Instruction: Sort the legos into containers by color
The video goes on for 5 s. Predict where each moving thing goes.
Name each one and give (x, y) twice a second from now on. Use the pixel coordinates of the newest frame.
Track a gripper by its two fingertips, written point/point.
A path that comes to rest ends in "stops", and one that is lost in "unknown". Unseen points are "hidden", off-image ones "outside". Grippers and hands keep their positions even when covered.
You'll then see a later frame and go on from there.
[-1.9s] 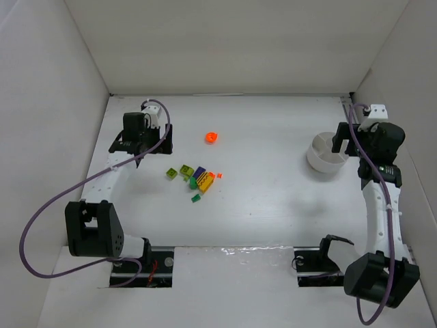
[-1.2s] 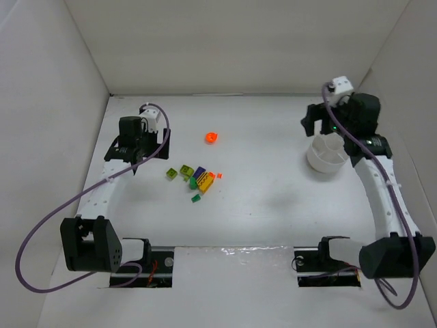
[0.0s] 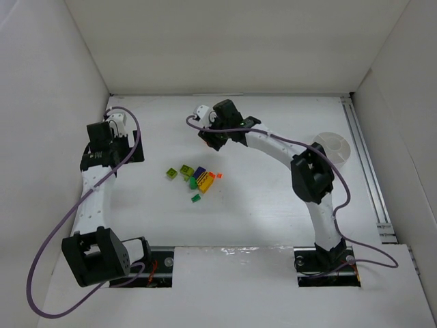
round orange lego piece: (211, 137) hidden hidden hidden hidden hidden (276, 114) (301, 135) (326, 155) (337, 156) (348, 146)
robot's left gripper: (115, 155)/(141, 154) (116, 155)/(142, 153) (117, 157)/(143, 155) (118, 155)/(143, 153) (119, 153)/(144, 152) (120, 152)/(144, 151) (121, 148)/(146, 147) (139, 140)/(163, 143) (143, 139)/(166, 142) (151, 138)/(173, 141) (153, 138)/(175, 142)
robot's right gripper: (208, 145)/(214, 135) (203, 144)/(209, 135) (206, 142)/(212, 133) (208, 148)/(214, 139) (209, 143)/(214, 136) (214, 140)/(214, 140) (233, 130)/(233, 130) (302, 144)/(302, 144) (328, 159)/(328, 159) (334, 154)/(334, 154) (350, 145)/(350, 145)

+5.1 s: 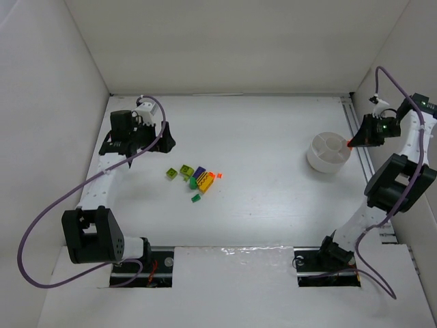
round orange lego piece: (350, 144) (347, 148) (343, 153) stops
long yellow lego brick: (206, 184) (206, 184) (206, 184) (206, 184) (206, 184) (206, 185) (207, 186) (207, 187) (209, 192) (210, 196) (210, 196)
robot's left gripper: (153, 138)/(175, 142) (155, 140)/(176, 144) (155, 140)/(176, 144) (154, 138)/(176, 142) (148, 146)/(171, 150) (130, 149)/(155, 150) stops
robot's right gripper: (349, 145)/(349, 145) (347, 148)/(347, 148) (344, 149)/(347, 150) (300, 142)/(304, 138) (235, 167)/(237, 163) (219, 172)/(220, 171) (211, 175)/(211, 174) (204, 178)/(205, 177) (206, 188)/(206, 186) (208, 181)/(210, 175) (205, 170)/(210, 164)

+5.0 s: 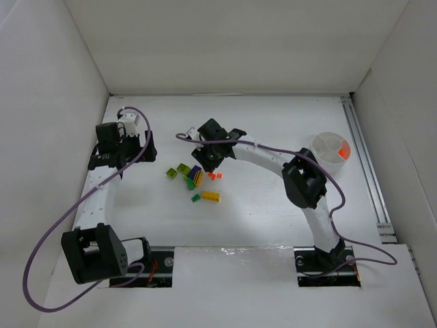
tiny orange lego piece: (210, 174) hidden hidden hidden hidden hidden hidden (346, 141) hidden hidden hidden
robot's left gripper: (132, 151)/(156, 152) (133, 152)/(156, 153) (133, 152)/(157, 152) (133, 151)/(157, 152) (140, 145)/(163, 147) (156, 135)/(178, 138) (161, 131)/(183, 135) stops
robot's right gripper: (205, 170)/(210, 164) (208, 174)/(213, 167) (210, 176)/(213, 171) (210, 175)/(211, 173) (260, 134)/(263, 132) (334, 138)/(338, 138) (348, 147)/(352, 147) (348, 141)/(351, 142) (346, 145)/(349, 145) (345, 145)/(351, 146) (344, 144)/(353, 145)

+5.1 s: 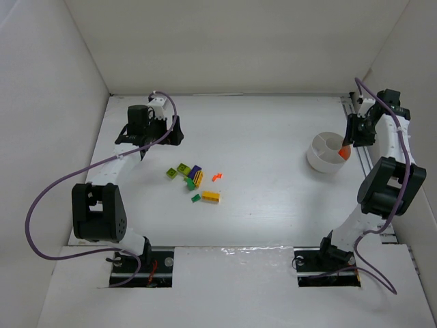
tiny orange lego piece: (219, 176) (219, 176) (219, 176) (219, 176) hidden hidden hidden hidden hidden (345, 141) hidden
robot's left gripper: (162, 132)/(183, 136) (162, 135)/(183, 139) (157, 134)/(179, 137) (148, 141)/(170, 144) (141, 147)/(164, 148) (134, 145)/(157, 144) (135, 145)/(158, 144) (136, 145)/(158, 144) (142, 142)/(164, 142) (164, 130)/(185, 134) (172, 127)/(192, 131)
robot's right gripper: (344, 145)/(353, 146) (340, 141)/(347, 142) (255, 151)/(266, 138) (230, 176)/(236, 163) (217, 179)/(224, 166) (218, 182)/(225, 170) (217, 179)/(221, 172) (218, 176)/(219, 174) (247, 132)/(248, 131) (337, 129)/(339, 129) (344, 148)/(346, 148)

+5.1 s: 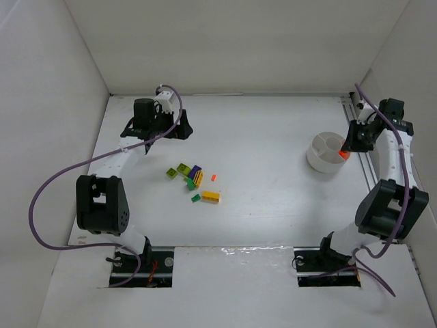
robot's left gripper: (172, 127)/(192, 130) (172, 124)/(192, 128) (172, 124)/(192, 128) (172, 125)/(192, 129) (151, 137)/(170, 136) (142, 145)/(162, 145) (129, 151)/(149, 149) (129, 155)/(148, 152) (130, 153)/(151, 153) (133, 152)/(154, 152) (148, 143)/(169, 148)
robot's right gripper: (343, 149)/(346, 149) (345, 145)/(347, 145) (343, 145)/(351, 146) (342, 137)/(348, 137) (251, 157)/(252, 152) (227, 171)/(226, 169) (215, 179)/(211, 176) (214, 181)/(210, 178) (214, 180)/(210, 176) (214, 177)/(213, 177) (226, 164)/(226, 163)

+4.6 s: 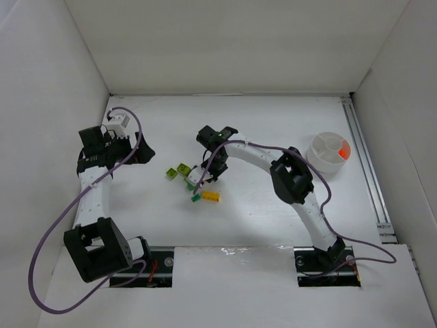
robot's left gripper: (133, 151)/(154, 152) (151, 142)/(172, 147) (184, 124)/(203, 132) (191, 119)/(210, 127) (192, 120)/(211, 128) (192, 120)/(211, 128) (191, 122)/(210, 129) (172, 129)/(191, 136) (165, 153)/(180, 170) (205, 172)/(205, 191) (212, 179)/(210, 194)
robot's right gripper: (214, 177)/(213, 177) (229, 159)/(228, 158) (313, 131)/(314, 130) (336, 142)/(337, 142) (348, 141)/(349, 141) (352, 142)/(353, 142) (349, 140)/(354, 141) (303, 131)/(310, 126) (274, 156)/(279, 149) (295, 153)/(303, 150) (300, 154)/(307, 150)

